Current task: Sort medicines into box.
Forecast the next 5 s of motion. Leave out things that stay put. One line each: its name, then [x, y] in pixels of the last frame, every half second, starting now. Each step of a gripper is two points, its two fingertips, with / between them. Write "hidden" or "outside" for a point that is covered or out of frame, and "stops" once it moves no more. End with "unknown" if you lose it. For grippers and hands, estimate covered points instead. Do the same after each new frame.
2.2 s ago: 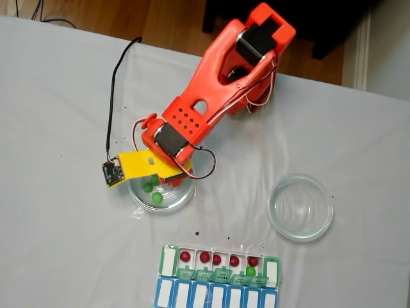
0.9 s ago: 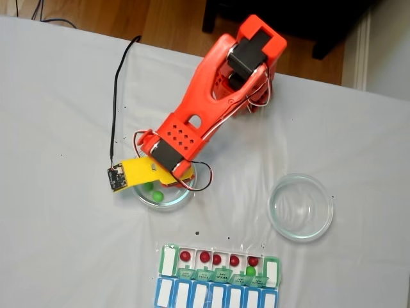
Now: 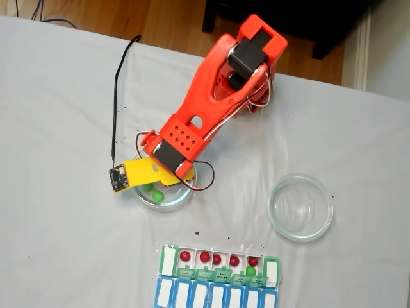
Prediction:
red robot gripper: [176, 171]/[178, 181] [176, 171]/[178, 180] [170, 176]/[170, 185] [179, 193]/[179, 203] [208, 217]/[208, 227] [237, 242]/[238, 252] [240, 252]/[241, 262] [240, 259]/[240, 269] stops

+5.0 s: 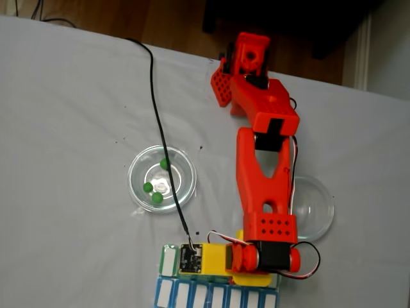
red robot gripper: [240, 259]/[240, 269] [242, 260]/[242, 271] [243, 258]/[241, 281] [243, 257]/[241, 279] [239, 254]/[238, 266] [213, 233]/[214, 242] [177, 183]/[178, 189] [172, 175]/[173, 180] [168, 166]/[169, 171] [167, 164]/[168, 169] [167, 163]/[171, 176]

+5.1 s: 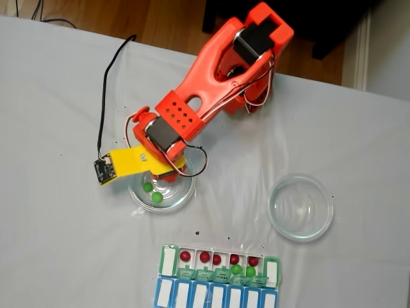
red robot gripper: [167, 163]/[171, 178] [167, 163]/[172, 184] [169, 166]/[174, 184] [171, 168]/[176, 184] [172, 171]/[176, 185] [172, 174]/[176, 184] [171, 175]/[174, 185] [169, 178]/[170, 187] [160, 175]/[159, 185] [202, 200]/[202, 210] [210, 216]/[211, 227]

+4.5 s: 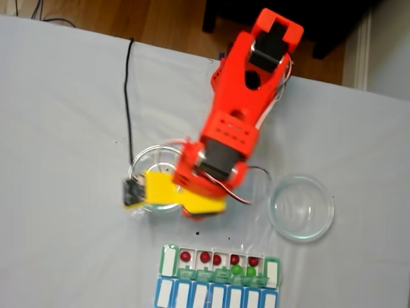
red robot gripper: [202, 200]/[202, 210] [210, 216]/[211, 227] [218, 232]/[219, 243] [225, 248]/[227, 259] [223, 253]/[224, 264] [224, 254]/[224, 264] [224, 254]/[224, 264] [224, 253]/[223, 266] [225, 253]/[222, 278] [225, 253]/[222, 280] [225, 253]/[224, 269]

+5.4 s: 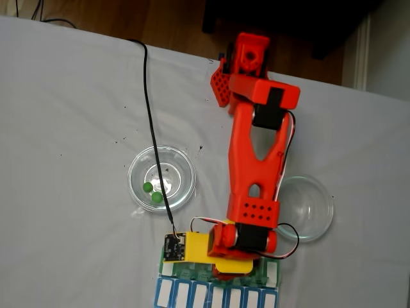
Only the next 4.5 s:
green ball pill: [157, 198] [157, 198] [157, 198] hidden hidden hidden hidden hidden [163, 195] [179, 188]
red robot gripper: [225, 253]/[224, 275] [214, 243]/[213, 251] [179, 211]/[178, 218] [157, 191]/[154, 197] [156, 193]/[154, 199] [157, 191]/[154, 200] [160, 186]/[155, 201] [162, 181]/[153, 200] [161, 180]/[152, 199] [163, 183]/[155, 201]

